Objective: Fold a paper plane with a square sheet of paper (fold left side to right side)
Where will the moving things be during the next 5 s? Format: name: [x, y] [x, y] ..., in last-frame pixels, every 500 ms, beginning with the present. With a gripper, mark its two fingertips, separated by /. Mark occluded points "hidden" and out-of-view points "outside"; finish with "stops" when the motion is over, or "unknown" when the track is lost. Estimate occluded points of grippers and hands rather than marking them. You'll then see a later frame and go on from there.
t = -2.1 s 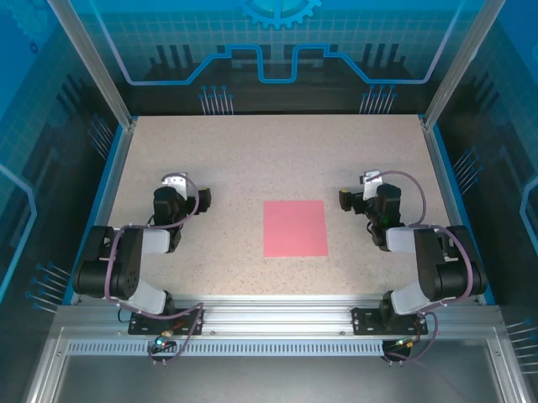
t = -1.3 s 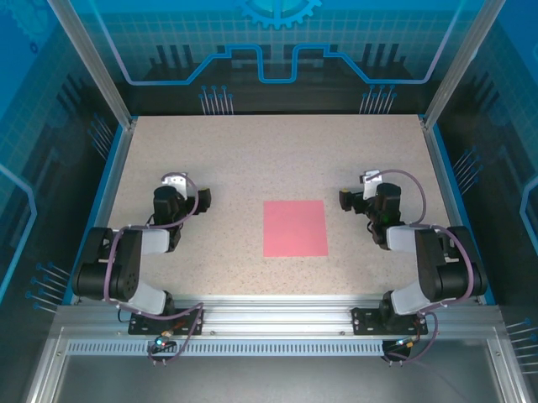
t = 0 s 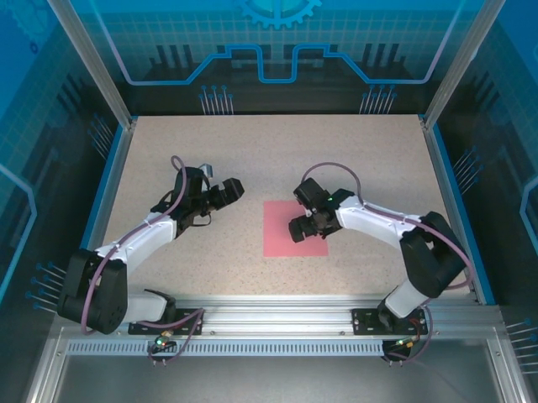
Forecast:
pink square paper sheet: [295, 228] [295, 228] [290, 223] [284, 213] [282, 211] [282, 211] [283, 210] [282, 209] [280, 210] [284, 201] [285, 188]
robot's left gripper: [219, 199]/[240, 188] [218, 200]/[239, 188] [216, 201]/[237, 189] [216, 203]/[237, 191] [246, 209]/[263, 199] [257, 217]/[274, 208] [258, 219]/[273, 211] [258, 219]/[273, 211] [258, 215]/[273, 207] [234, 185]/[246, 175] [246, 172]/[252, 169]
robot's right gripper: [298, 234]/[324, 226] [287, 232]/[308, 225] [280, 223]/[301, 218] [272, 209]/[294, 206] [287, 190]/[312, 187] [288, 195]/[313, 192] [285, 198]/[308, 196] [284, 204]/[302, 202] [288, 206]/[295, 205] [286, 191]/[290, 191] [283, 185]/[285, 183]

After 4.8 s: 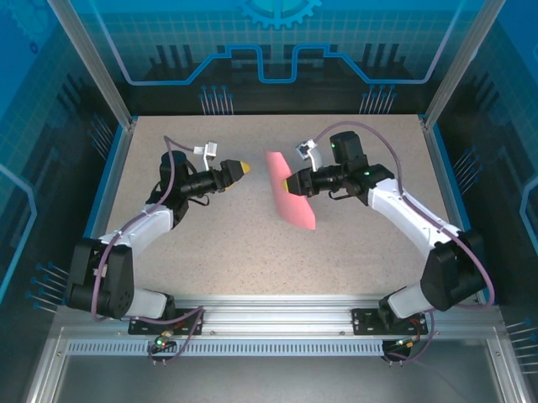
pink square paper sheet: [288, 191] [280, 185] [282, 182] [284, 182] [285, 193] [283, 213] [279, 214] [284, 213] stops
robot's left gripper: [241, 175]/[249, 168] [252, 175]/[258, 174] [259, 175]/[261, 177] [263, 179]/[263, 179] [263, 187]/[263, 187] [260, 210]/[261, 210] [256, 211]/[257, 210] [265, 205]/[274, 201] [276, 206]/[281, 204] [278, 206]/[280, 206] [275, 206]/[277, 205]
robot's right gripper: [283, 185]/[286, 184] [283, 183]/[285, 181] [287, 177]/[288, 175] [296, 176]/[298, 174] [301, 181]/[318, 179] [301, 205]/[313, 207] [297, 212]/[302, 213] [294, 213]/[301, 215] [295, 204]/[304, 207] [283, 200]/[291, 205] [289, 203]/[289, 203]

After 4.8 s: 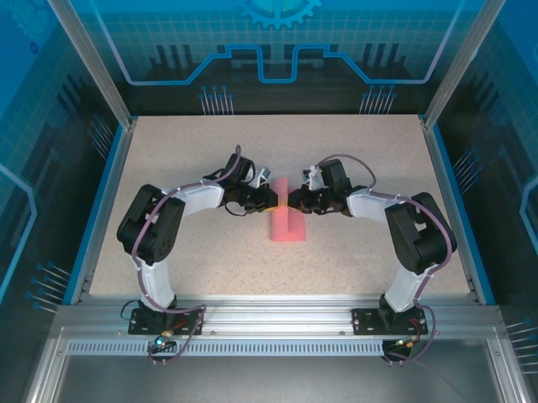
robot's left gripper: [278, 206]/[279, 206] [266, 203]/[275, 201] [269, 211]/[282, 209] [271, 215]/[283, 213] stops
robot's right gripper: [285, 204]/[287, 204] [296, 208]/[296, 208] [301, 213]/[301, 213] [301, 213]/[302, 213] [306, 207]/[316, 209] [314, 203]/[330, 208] [318, 203]/[336, 209] stops

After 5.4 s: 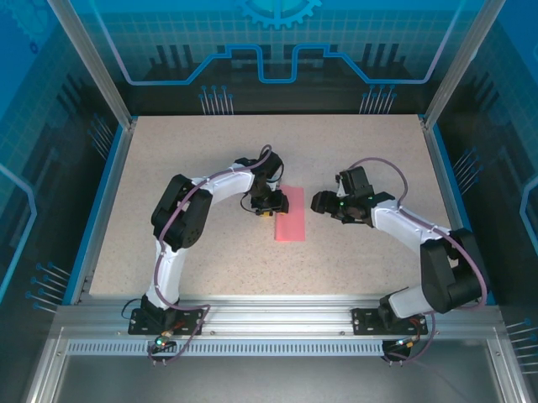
robot's left gripper: [272, 216]/[284, 215] [272, 216]/[284, 215] [272, 216]/[284, 215] [272, 216]/[284, 215] [270, 216]/[285, 215] [280, 205]/[287, 205] [285, 218]/[288, 218] [278, 219]/[281, 219] [275, 220]/[277, 219] [272, 213]/[274, 213] [284, 220]/[286, 220]
robot's right gripper: [315, 205]/[332, 211] [306, 213]/[313, 216] [300, 213]/[303, 214] [299, 216]/[302, 217] stops

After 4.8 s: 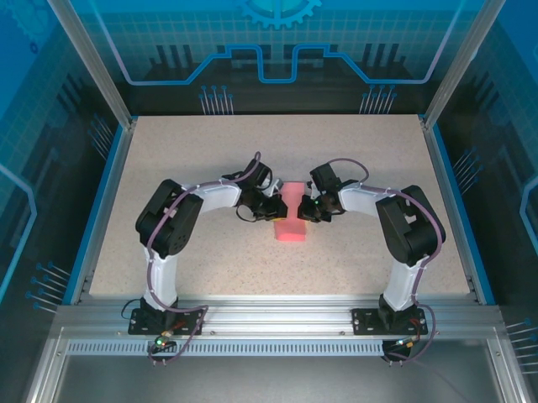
robot's left gripper: [284, 218]/[286, 217] [283, 222]/[285, 221] [282, 222]/[284, 222] [282, 222]/[284, 222] [282, 222]/[284, 222] [281, 225]/[283, 225] [275, 237]/[277, 237] [271, 245]/[273, 244] [279, 216]/[281, 216] stops
robot's right gripper: [301, 217]/[302, 218] [300, 217]/[302, 218] [295, 207]/[296, 207] [286, 204]/[287, 204] [286, 206]/[288, 206] [286, 206]/[288, 207] [286, 207]/[288, 207] [286, 207]/[288, 208] [286, 207]/[288, 208] [286, 207]/[287, 207] [289, 195]/[294, 196]

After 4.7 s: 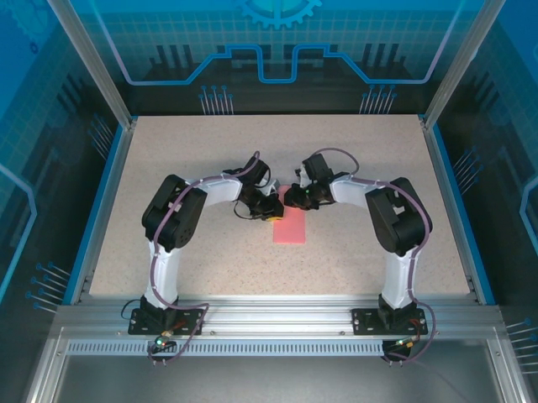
robot's left gripper: [280, 219]/[282, 218] [280, 219]/[283, 219] [280, 219]/[283, 219] [283, 215]/[286, 215] [283, 208]/[284, 208] [283, 206]/[284, 206] [281, 197]/[282, 196] [276, 186]/[278, 185] [266, 178]/[271, 177] [281, 210]/[286, 208] [280, 213]/[284, 211]
robot's right gripper: [285, 203]/[290, 204] [289, 213]/[291, 213] [294, 231]/[296, 231] [298, 232]/[298, 232] [298, 232]/[298, 232] [299, 233]/[299, 233] [299, 233]/[299, 233] [299, 233]/[299, 233] [289, 223]/[299, 223] [304, 218]/[318, 222] [301, 223]/[311, 227]

